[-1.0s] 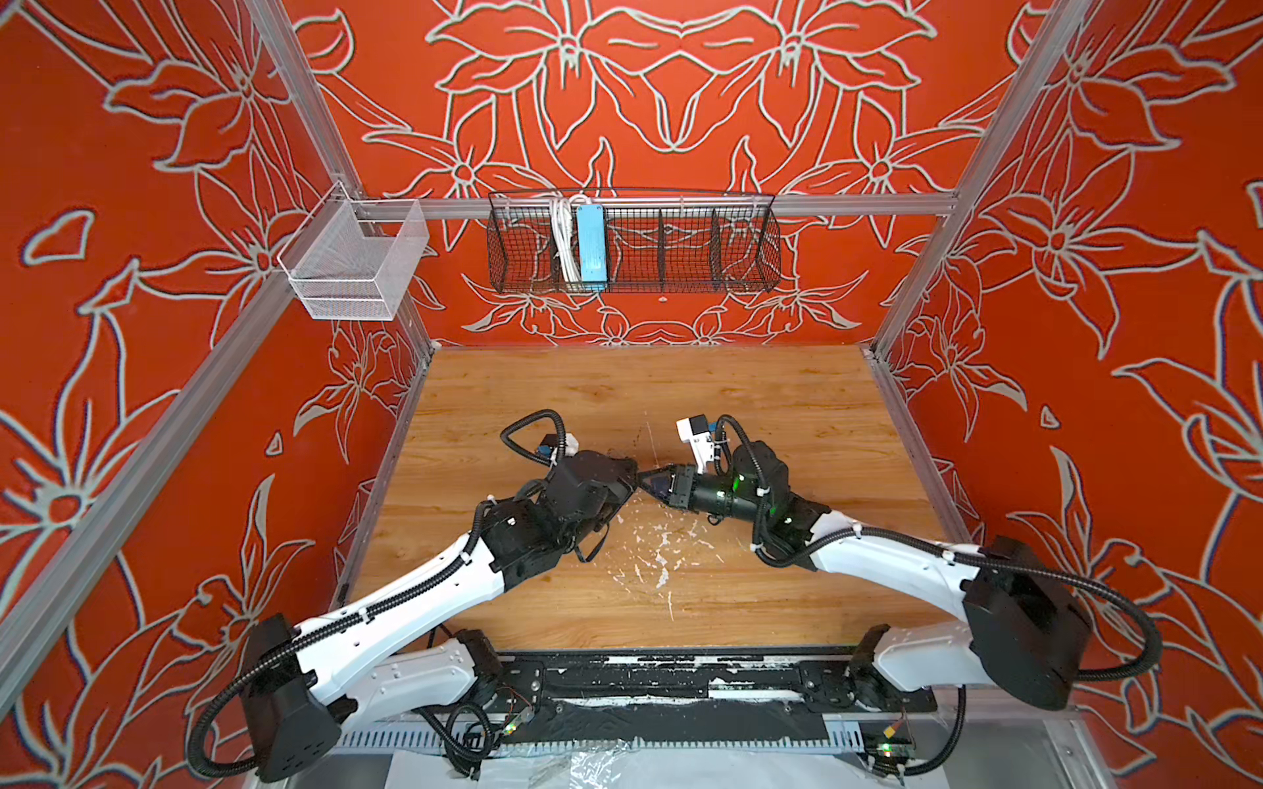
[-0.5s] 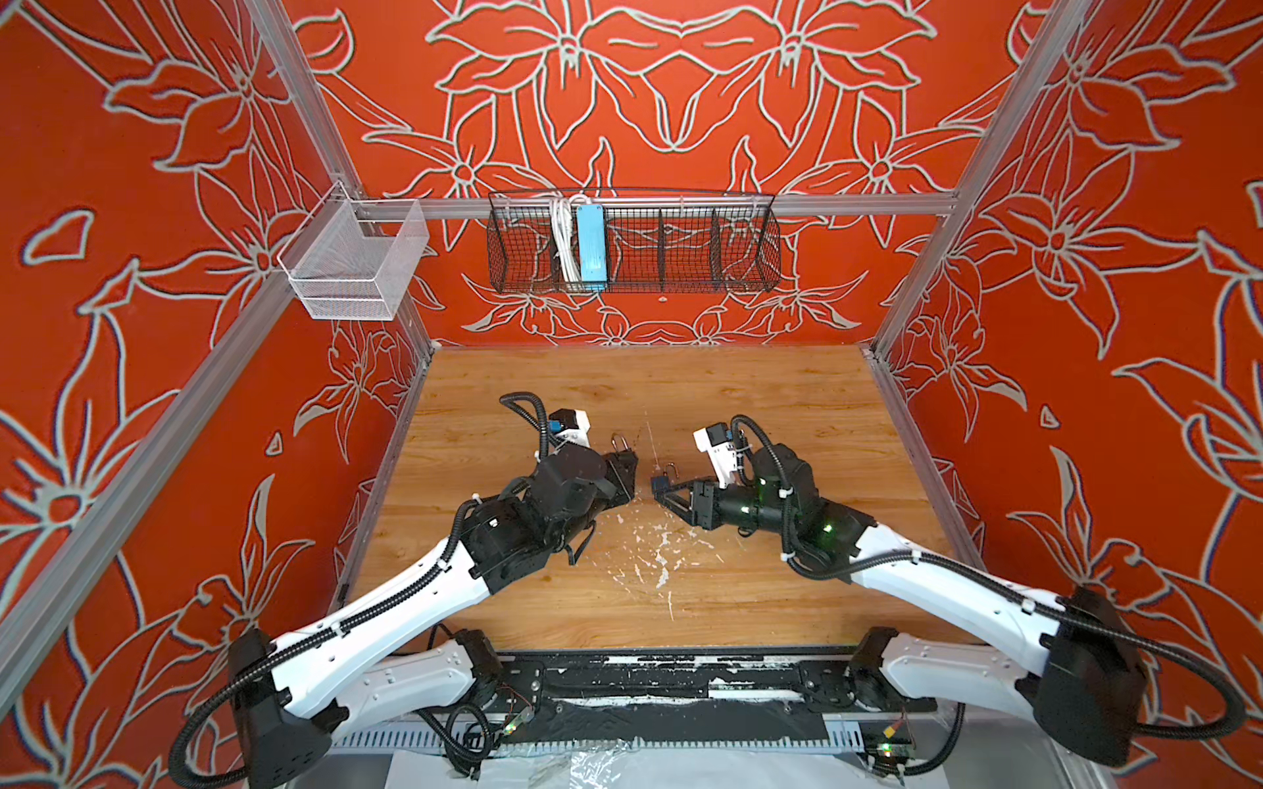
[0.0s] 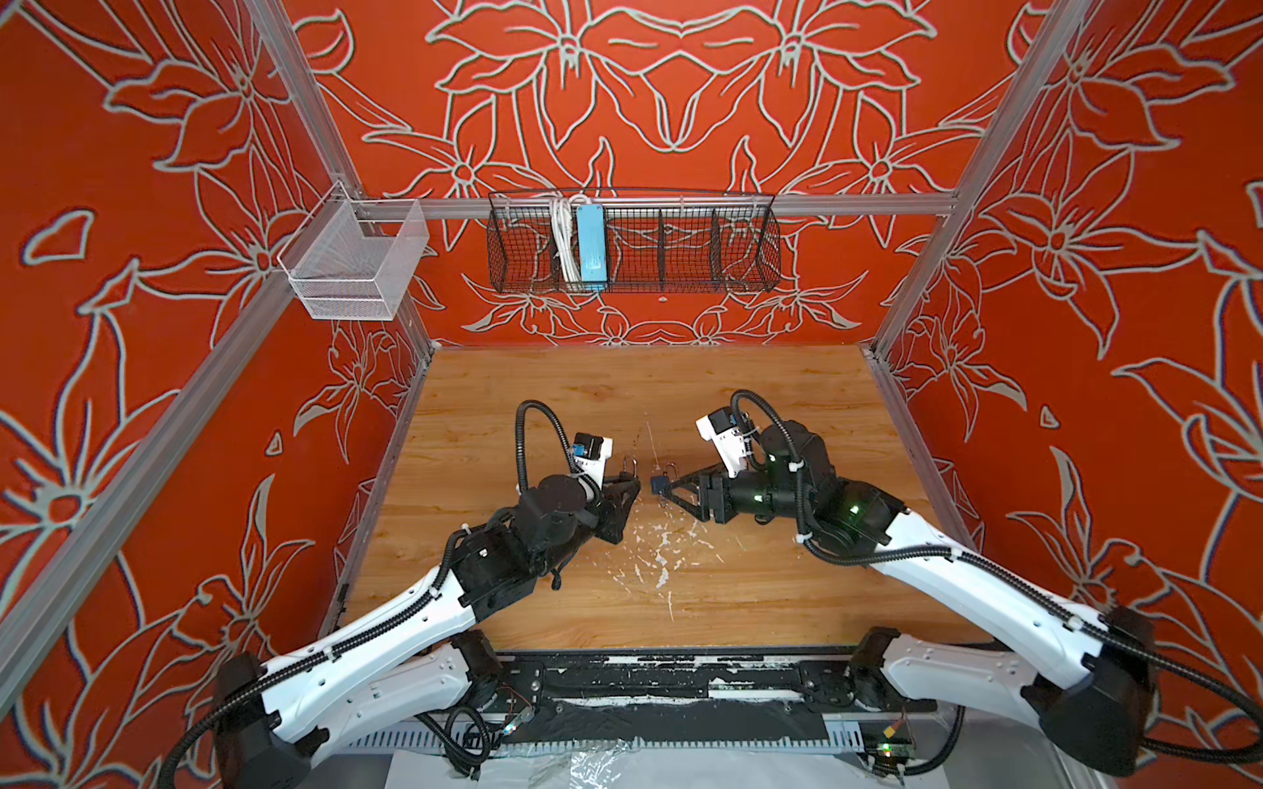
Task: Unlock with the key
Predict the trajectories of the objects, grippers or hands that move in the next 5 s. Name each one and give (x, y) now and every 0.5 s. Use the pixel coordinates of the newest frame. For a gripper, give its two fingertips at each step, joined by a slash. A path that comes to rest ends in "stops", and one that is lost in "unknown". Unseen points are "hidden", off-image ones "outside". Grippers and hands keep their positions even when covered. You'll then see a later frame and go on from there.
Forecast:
robot's left gripper: (624, 480)/(638, 485) (625, 485)/(639, 493) (623, 484)/(637, 492) (624, 482)/(637, 490) (626, 485)/(639, 494) (628, 481)/(641, 490) (631, 482)/(644, 491) (647, 485)/(661, 488) (665, 533)/(680, 531) (668, 557)/(682, 555) (666, 558)/(680, 556)
robot's right gripper: (663, 491)/(680, 483) (648, 467)/(671, 456) (629, 459)/(655, 445) (624, 456)/(652, 439) (632, 459)/(659, 436) (645, 470)/(672, 444) (657, 472)/(686, 447) (698, 478)/(731, 463) (722, 492)/(757, 485) (737, 501)/(772, 502) (739, 495)/(774, 498)

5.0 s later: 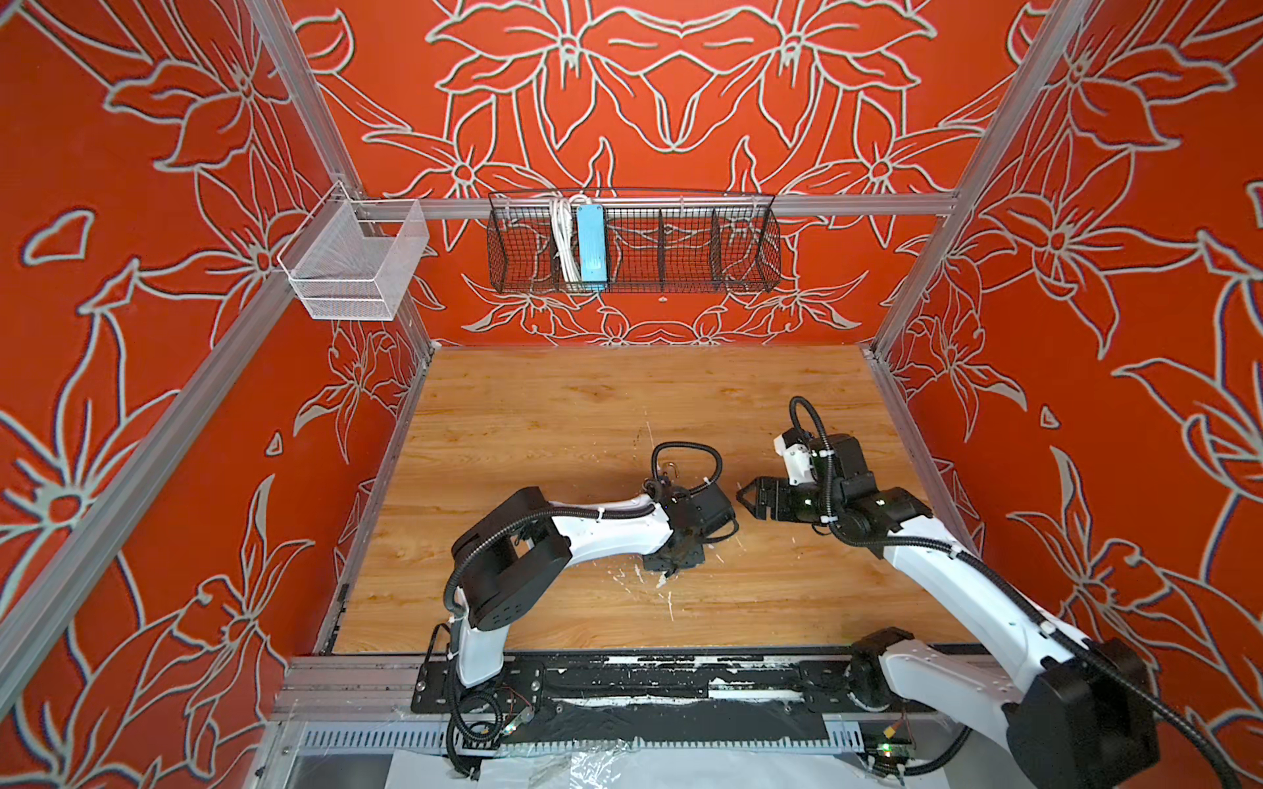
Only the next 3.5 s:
robot's left gripper: (666, 558)/(680, 556) (664, 559)/(678, 557) (656, 563)/(684, 559) (628, 515)/(679, 501) (456, 477)/(503, 450) (464, 489)/(511, 476) (478, 472)/(524, 463) (478, 472)/(524, 464)
robot's right gripper: (739, 495)/(774, 498) (737, 492)/(770, 496) (737, 493)/(770, 497) (747, 480)/(785, 487) (828, 441)/(876, 460) (817, 445)/(864, 454) (810, 465)/(858, 469) (792, 463)/(838, 462)

